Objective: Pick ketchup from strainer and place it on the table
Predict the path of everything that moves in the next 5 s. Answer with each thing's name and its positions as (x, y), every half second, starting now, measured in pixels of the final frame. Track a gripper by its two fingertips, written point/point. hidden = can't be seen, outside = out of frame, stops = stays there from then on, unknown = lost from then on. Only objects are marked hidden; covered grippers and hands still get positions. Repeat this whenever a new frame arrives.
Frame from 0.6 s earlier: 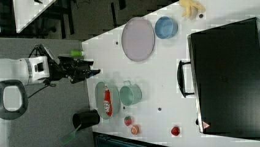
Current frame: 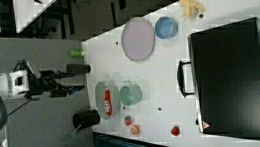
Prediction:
red ketchup bottle: (108, 102) (108, 102) (108, 102) (108, 102) (108, 102) (107, 101) (107, 100) (97, 99) (83, 91) (84, 82) (116, 80)
black two-finger gripper: (74, 75)/(84, 87) (73, 94)/(79, 98) (78, 105)/(81, 105) (92, 106)/(95, 107) (107, 107)/(109, 108) (109, 105)/(111, 107) (109, 103)/(111, 105) (98, 104)/(101, 105) (85, 95)/(88, 97) (87, 86)/(90, 88) (118, 85)/(121, 88)

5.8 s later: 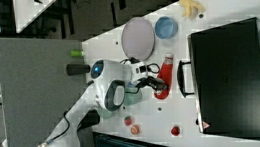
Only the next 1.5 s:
red ketchup bottle: (164, 78) (159, 77) (155, 75) (150, 74)
black two-finger gripper: (165, 82)/(167, 87) (144, 71)/(151, 77) (124, 59)/(134, 66) (106, 48)/(119, 57)

